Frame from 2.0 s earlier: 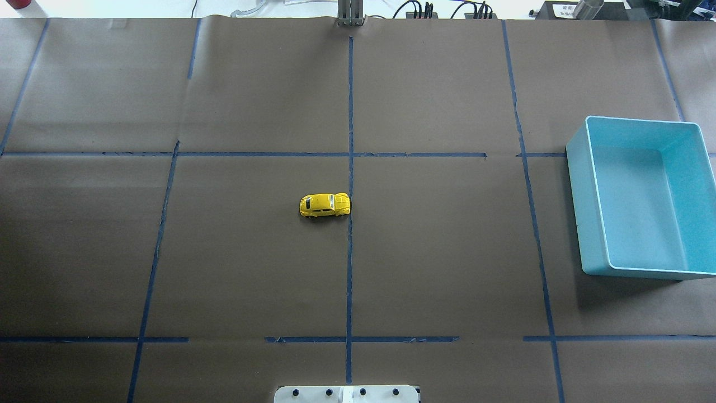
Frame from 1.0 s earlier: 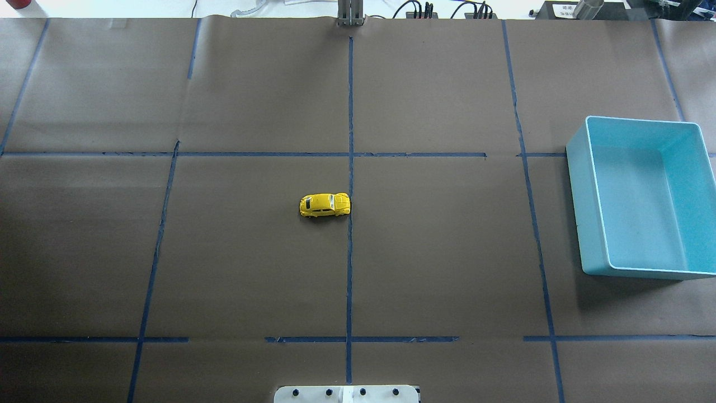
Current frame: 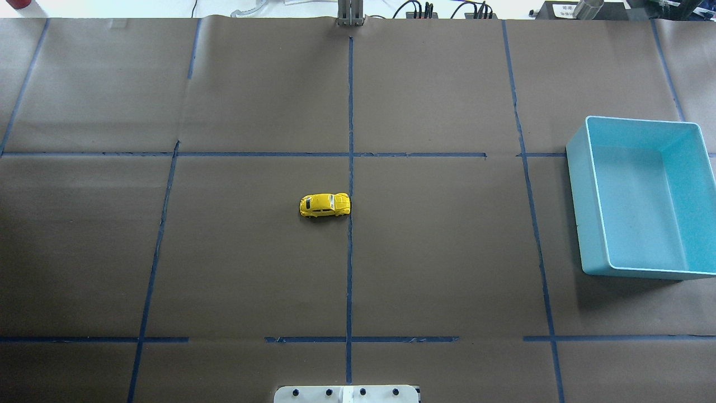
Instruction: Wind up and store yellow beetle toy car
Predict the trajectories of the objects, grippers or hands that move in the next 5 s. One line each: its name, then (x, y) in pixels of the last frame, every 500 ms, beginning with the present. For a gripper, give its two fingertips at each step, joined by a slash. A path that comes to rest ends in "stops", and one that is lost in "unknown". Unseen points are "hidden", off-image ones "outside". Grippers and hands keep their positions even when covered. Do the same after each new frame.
robot's left gripper: outside outside (86, 94)/(114, 119) (216, 138)/(231, 172) (305, 148)/(318, 183) (341, 155)/(353, 192) (347, 164)/(351, 206) (344, 166)/(344, 207) (347, 170)/(346, 209) (337, 180)/(338, 217) (333, 184)/(333, 220)

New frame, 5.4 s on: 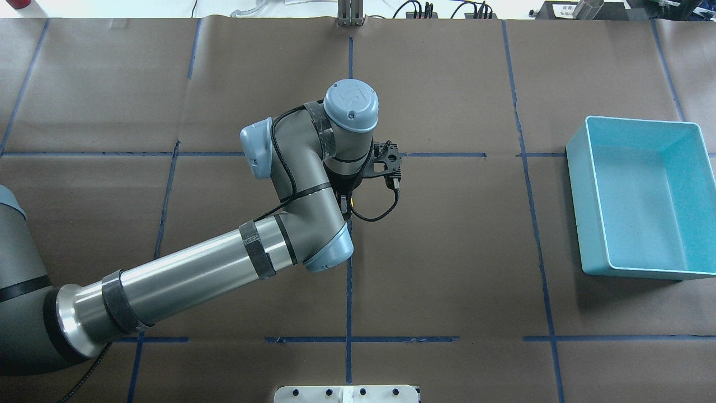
yellow beetle toy car: (330, 204) (349, 195) (369, 187) (367, 189) (364, 190) (354, 192) (351, 194) (346, 195) (341, 197) (334, 196) (326, 197)
robot's left gripper: (335, 192)/(335, 217) (348, 190)/(349, 211) (375, 177)/(375, 198) (378, 177)/(377, 198) (373, 179)/(373, 200) (367, 179)/(367, 200) (360, 182)/(359, 202) (356, 183)/(356, 203) (350, 185)/(349, 206) (344, 186)/(343, 206) (337, 185)/(336, 206)

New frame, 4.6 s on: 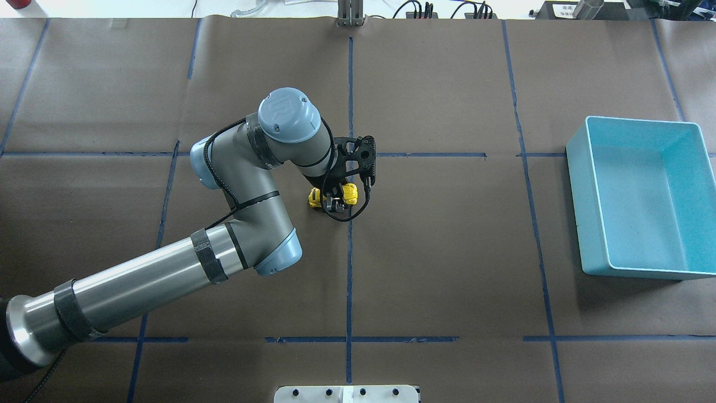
yellow beetle toy car: (333, 196) (325, 197) (321, 198) (313, 199) (307, 200) (297, 203) (288, 206) (280, 208) (275, 208) (306, 211) (446, 221)
robot's left gripper: (343, 185)/(342, 206) (336, 185)/(335, 206) (332, 186)/(330, 207) (325, 187)/(324, 208) (319, 189)/(318, 210) (312, 193)/(310, 213) (303, 195)/(300, 215) (292, 197)/(289, 217) (285, 199)/(282, 219) (284, 195)/(278, 221) (281, 184)/(273, 221)

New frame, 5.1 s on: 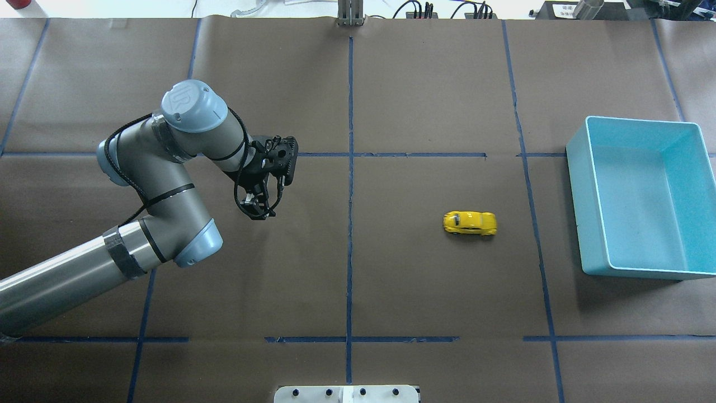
yellow beetle toy car: (470, 223) (543, 226) stops
robot's left gripper: (280, 182)/(272, 219) (252, 149)/(248, 186) (195, 105)/(198, 142) (77, 70)/(90, 103) outside outside outside outside outside outside outside
robot's right gripper: outside outside outside outside outside outside outside (665, 161)/(699, 139) (592, 188)/(614, 154) (563, 215)/(571, 172) (568, 227)/(562, 184)

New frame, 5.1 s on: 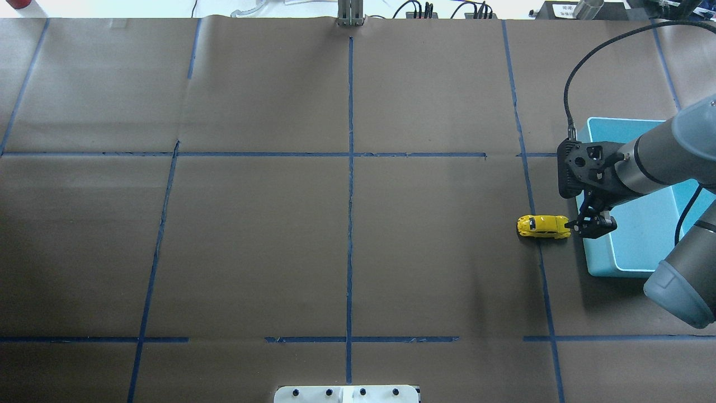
yellow beetle toy car: (544, 226) (544, 226) (544, 226) (544, 226) (544, 226) (543, 227) (543, 220) (561, 201) (597, 182) (647, 180) (664, 189)
robot's right gripper: (567, 228)/(561, 186) (562, 237)/(553, 196) (557, 242)/(548, 202) (552, 245)/(542, 205) (550, 246)/(540, 207) (542, 239)/(536, 211) (536, 228)/(532, 211) (549, 208)/(547, 190) (595, 183)/(594, 164) (650, 183)/(646, 164) (668, 195)/(662, 177)

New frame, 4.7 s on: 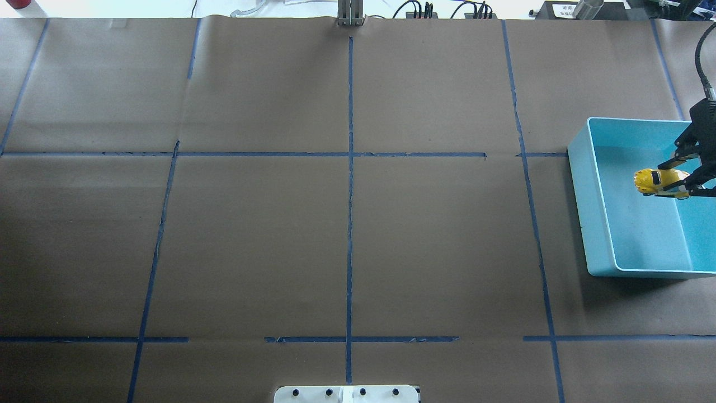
yellow beetle toy car: (662, 184) (666, 194) (645, 205) (639, 216) (640, 220) (638, 221) stops
robot's right gripper: (663, 188)/(658, 170) (662, 199)/(658, 182) (635, 212)/(631, 196) (636, 222)/(633, 206) (637, 228)/(632, 209) (642, 237)/(633, 197) (654, 220)/(648, 178) outside outside outside outside

